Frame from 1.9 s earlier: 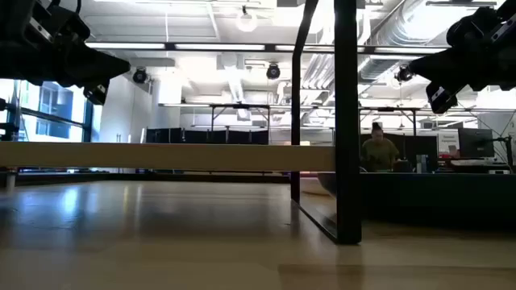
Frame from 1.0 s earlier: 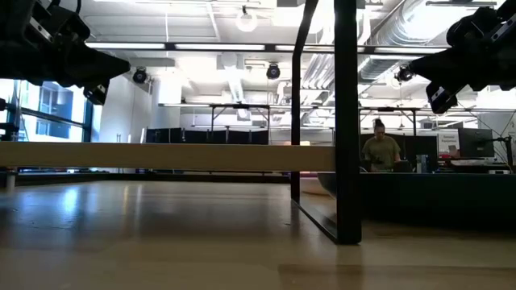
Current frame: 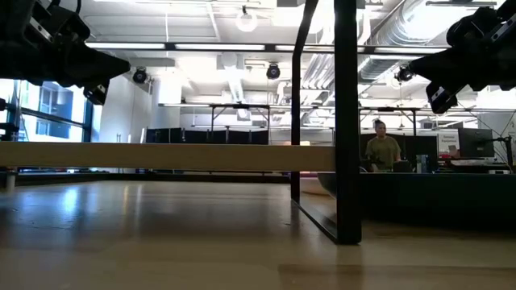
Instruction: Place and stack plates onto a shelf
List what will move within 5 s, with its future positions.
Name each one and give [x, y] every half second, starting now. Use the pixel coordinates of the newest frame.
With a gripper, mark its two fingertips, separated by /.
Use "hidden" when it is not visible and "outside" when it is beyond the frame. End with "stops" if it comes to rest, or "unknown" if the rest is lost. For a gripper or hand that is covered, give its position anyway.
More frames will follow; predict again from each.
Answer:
purple plate: [343, 178] [343, 178] [343, 178] [343, 178] [343, 178] [343, 178] [343, 178] [343, 178] [343, 178] [343, 178] [327, 155]
robot's right gripper: [411, 69]/[411, 69] [411, 69]/[411, 69] [411, 69]/[411, 69] [411, 68]/[411, 69] [411, 69]/[411, 69] [402, 37]/[402, 37] [382, 0]/[382, 1] [354, 111]/[372, 120] [348, 162]/[367, 166] [357, 185]/[375, 186] [363, 184]/[365, 184]

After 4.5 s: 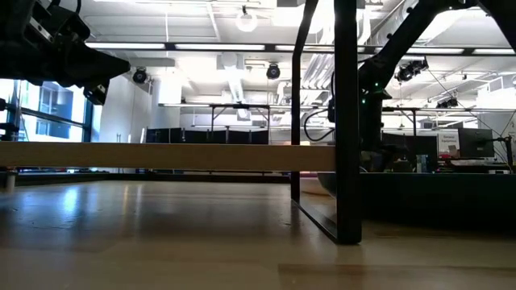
purple plate: [343, 178] [327, 155] [311, 132] [280, 104] [212, 54] [167, 57] [171, 120] [179, 120] stops
robot's right gripper: [357, 185]/[375, 186] [363, 184]/[365, 184] [344, 139]/[344, 139] [307, 102]/[307, 102] [253, 57]/[253, 57] [209, 65]/[209, 65] [221, 110]/[221, 110] [228, 111]/[228, 111] [226, 103]/[233, 115] [268, 77]/[271, 85] [312, 57]/[318, 70]

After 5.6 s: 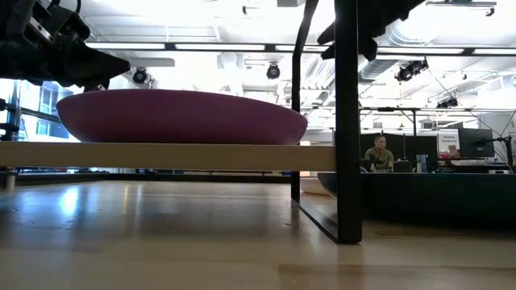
white plate: [355, 186] [355, 186] [355, 186] [355, 186] [355, 186] [355, 186] [355, 186] [355, 186] [355, 186] [356, 182] [358, 172]
robot's left gripper: [132, 67]/[132, 67] [133, 67]/[133, 67] [134, 60]/[134, 60] [143, 11]/[143, 6] outside outside [159, 7]/outside [159, 7]/outside [158, 9]/outside [159, 4]/outside outside
robot's right gripper: [318, 43]/[322, 56] [345, 57]/[350, 73] [340, 35]/[342, 54] [338, 21]/[340, 40] [338, 24]/[340, 43] [394, 119]/[410, 124] [400, 167]/[420, 171] [396, 188]/[416, 190] [403, 195]/[407, 196] [402, 191]/[402, 191] [398, 165]/[398, 165]

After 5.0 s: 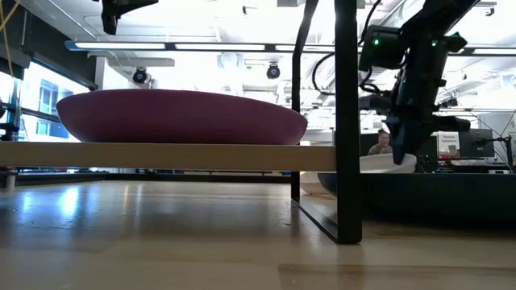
white plate: [358, 172] [323, 114] [272, 73] [172, 73] [114, 82] [68, 91] [16, 121] [12, 133] stops
robot's left gripper: outside outside outside outside outside outside outside outside outside [174, 5]/outside [178, 2]/outside
robot's right gripper: [398, 165]/[398, 165] [366, 116]/[366, 116] [304, 68]/[304, 68] [222, 85]/[222, 85] [136, 91]/[136, 91] [115, 113]/[115, 113] [97, 99]/[110, 113] [169, 95]/[180, 107] [266, 83]/[272, 93] [313, 7]/[314, 25] [330, 44]/[336, 59]

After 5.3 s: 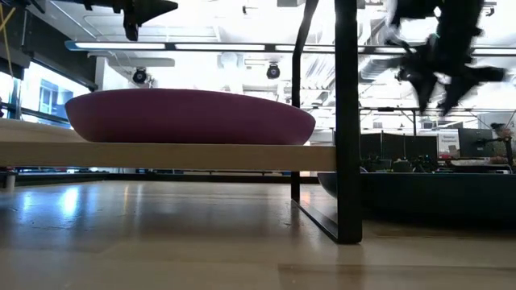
robot's right gripper: [423, 121]/[440, 123] [446, 160]/[468, 161] [409, 166]/[428, 170] [401, 179]/[417, 181] [385, 184]/[386, 184] [335, 173]/[336, 173] [368, 151]/[368, 151] [409, 157]/[416, 158] [401, 179]/[418, 181] [414, 186]/[417, 186] [393, 150]/[393, 150]

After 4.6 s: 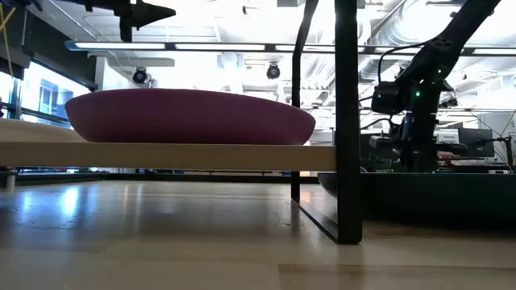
dark green plate: hidden hidden hidden [213, 49] [173, 60] [176, 81] [186, 96] [189, 100] stops
robot's left gripper: [175, 11]/outside [173, 10]/outside outside outside outside outside outside outside outside outside outside
robot's right gripper: [412, 186]/[414, 186] [381, 134]/[381, 134] [320, 81]/[320, 81] [233, 44]/[233, 44] [211, 66]/[211, 66] [213, 76]/[213, 76] [215, 62]/[219, 76] [274, 46]/[272, 58] [320, 42]/[323, 53] [316, 18]/[317, 32] [329, 20]/[331, 34]

